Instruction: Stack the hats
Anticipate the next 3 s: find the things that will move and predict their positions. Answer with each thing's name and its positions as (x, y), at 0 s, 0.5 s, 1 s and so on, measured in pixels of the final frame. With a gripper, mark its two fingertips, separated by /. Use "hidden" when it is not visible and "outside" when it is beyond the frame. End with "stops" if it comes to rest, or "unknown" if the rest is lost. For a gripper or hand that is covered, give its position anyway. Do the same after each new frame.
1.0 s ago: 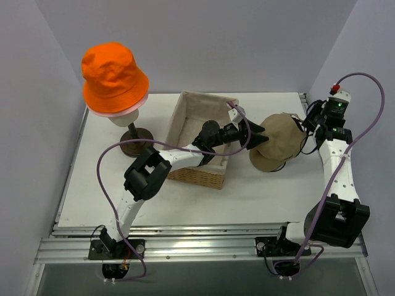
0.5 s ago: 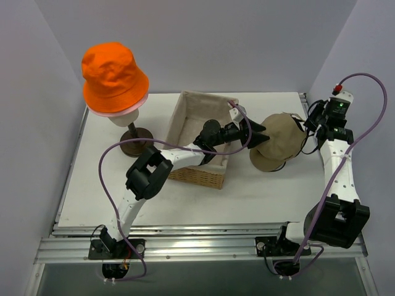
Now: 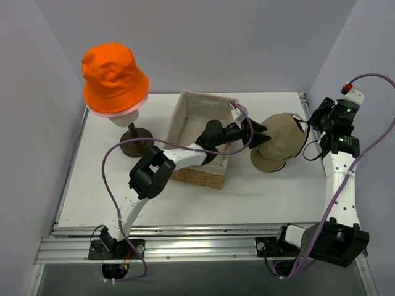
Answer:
robot's left gripper: (267, 129)/(271, 137) (264, 121)/(273, 135) (238, 114)/(253, 131) (182, 131)/(201, 144) (186, 137)/(203, 151) (175, 137)/(193, 152) (170, 137)/(187, 151)
robot's right gripper: (314, 116)/(322, 120) (310, 114)/(321, 119) (256, 112)/(281, 116) (240, 127)/(264, 127) (235, 134)/(258, 133) (260, 130)/(286, 133) (265, 131)/(290, 134)

